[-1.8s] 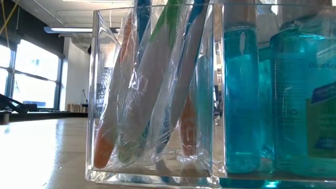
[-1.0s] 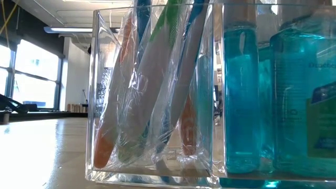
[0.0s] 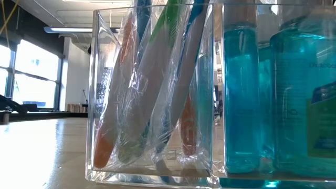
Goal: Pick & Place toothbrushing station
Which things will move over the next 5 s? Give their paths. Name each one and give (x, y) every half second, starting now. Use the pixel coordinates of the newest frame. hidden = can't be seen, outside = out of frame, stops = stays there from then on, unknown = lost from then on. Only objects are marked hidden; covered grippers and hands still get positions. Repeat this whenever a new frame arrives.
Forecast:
clear acrylic organizer: (220, 94) (220, 94) (220, 94) (220, 94) (220, 94) (220, 94) (220, 94) (220, 94) (201, 94) (181, 93) (177, 93)
wrapped teal and white toothbrush: hidden hidden hidden hidden hidden hidden hidden hidden hidden (125, 21) (118, 37)
wrapped orange and white toothbrush: (116, 93) (116, 93) (116, 93) (116, 93) (116, 93) (116, 93) (117, 92) (118, 90) (102, 89) (87, 88) (79, 90)
wrapped green and white toothbrush: (149, 81) (149, 81) (149, 81) (149, 81) (149, 81) (149, 81) (150, 81) (151, 81) (137, 83) (123, 84) (119, 85)

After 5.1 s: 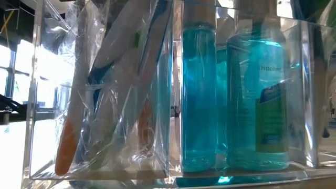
wrapped teal and white toothbrush: (117, 40) (115, 38) (115, 35) (112, 33) stops
wrapped green and white toothbrush: (118, 86) (116, 87) (115, 87) (112, 87) stops

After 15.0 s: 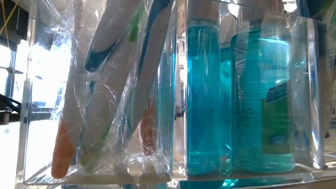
clear acrylic organizer: (176, 94) (176, 94) (176, 94) (175, 94) (175, 94) (175, 94) (175, 94) (175, 94) (175, 94) (175, 94) (169, 95)
wrapped teal and white toothbrush: (111, 33) (112, 33) (112, 33) (113, 34) (113, 34) (112, 34) (113, 33) (113, 32) (114, 32) (111, 34) (84, 55)
wrapped purple and white toothbrush: hidden hidden (67, 87) (67, 87) (61, 83) (59, 81) (58, 81) (58, 81) (58, 81) (58, 81) (44, 83)
wrapped orange and white toothbrush: (72, 92) (78, 92) (84, 92) (87, 92) (85, 92) (85, 92) (84, 92) (84, 92) (84, 92) (84, 92) (77, 96)
wrapped green and white toothbrush: (111, 87) (114, 87) (117, 87) (119, 87) (119, 87) (119, 87) (119, 87) (119, 87) (119, 87) (119, 87) (110, 89)

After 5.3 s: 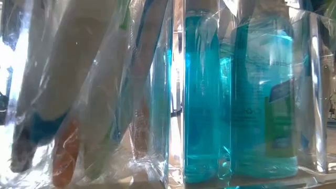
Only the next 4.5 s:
clear acrylic organizer: (166, 95) (161, 95) (156, 95) stops
wrapped teal and white toothbrush: (68, 68) (50, 83) (31, 74) (24, 48) (24, 43) stops
wrapped purple and white toothbrush: (36, 85) (22, 72) (9, 47) (8, 67) (8, 74) stops
wrapped orange and white toothbrush: (72, 99) (60, 100) (44, 101) (36, 101) stops
wrapped green and white toothbrush: (106, 91) (90, 91) (74, 92) (70, 92) stops

